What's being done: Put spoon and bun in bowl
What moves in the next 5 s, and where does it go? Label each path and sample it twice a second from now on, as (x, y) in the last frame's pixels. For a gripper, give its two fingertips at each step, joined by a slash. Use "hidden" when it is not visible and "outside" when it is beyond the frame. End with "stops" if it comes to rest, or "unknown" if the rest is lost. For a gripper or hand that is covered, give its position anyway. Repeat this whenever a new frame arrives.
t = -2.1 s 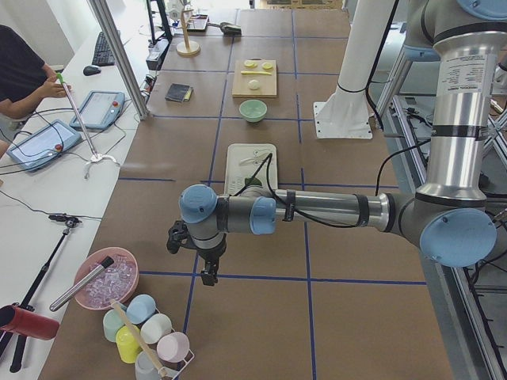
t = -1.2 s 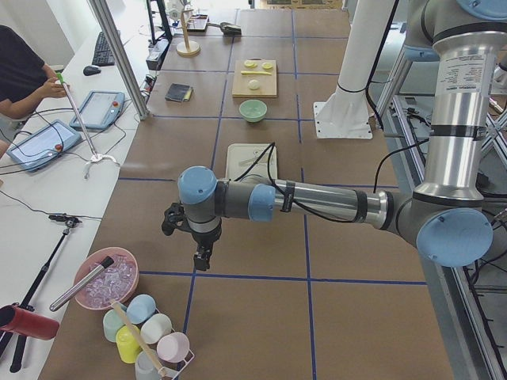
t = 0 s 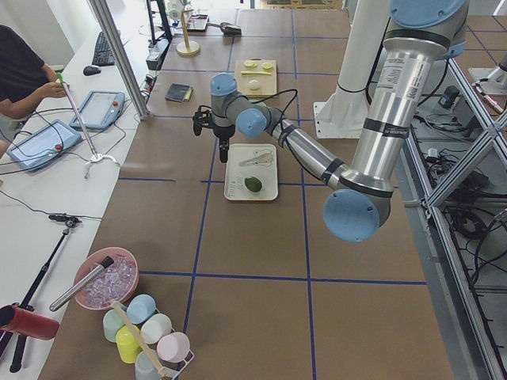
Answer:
white spoon: (256, 158) (256, 158) (256, 158) (256, 158) (256, 157) (255, 156) (250, 139) (248, 125) (246, 111) stops
left gripper: (223, 163)/(224, 160) (235, 164)/(236, 161) (247, 166)/(249, 161) (252, 165)/(254, 161) (252, 162)/(253, 159) (251, 159)/(251, 157) (245, 143)/(246, 140) (244, 127)/(244, 125) (242, 112)/(243, 110) stops
right gripper: outside outside outside outside outside outside (237, 21)/(237, 18) (237, 37)/(238, 34) (238, 52)/(239, 50) (243, 61)/(244, 58) (248, 70)/(249, 67)

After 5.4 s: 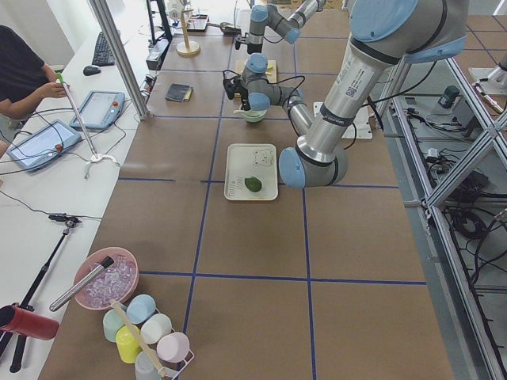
round white bun: hidden hidden hidden hidden (253, 84) (253, 93) (252, 103) (251, 109) stops
left gripper: (244, 113)/(245, 110) (235, 114)/(237, 111) (226, 118)/(228, 115) (213, 146)/(214, 143) (199, 175)/(201, 171) (195, 188)/(197, 184) (192, 199)/(194, 195) (192, 215)/(193, 210) (194, 237)/(195, 232) (195, 259)/(197, 254) (200, 266)/(202, 262)
right gripper: (252, 76)/(253, 73) (254, 81)/(254, 77) (255, 85)/(256, 82) (251, 87)/(252, 83) (247, 88)/(248, 85) (248, 92)/(249, 89) (250, 96)/(251, 93) (248, 90)/(249, 87) (241, 67)/(242, 65) (234, 45)/(234, 42) outside

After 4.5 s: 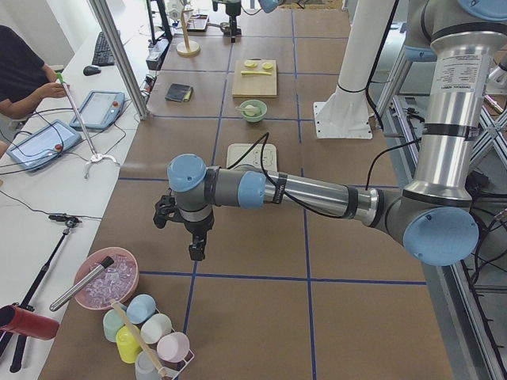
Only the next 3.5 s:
left gripper: (196, 260)/(197, 256) (200, 267)/(202, 262) (205, 273)/(207, 268) (210, 279)/(211, 274) (214, 284)/(215, 279) (218, 289)/(219, 285) stops

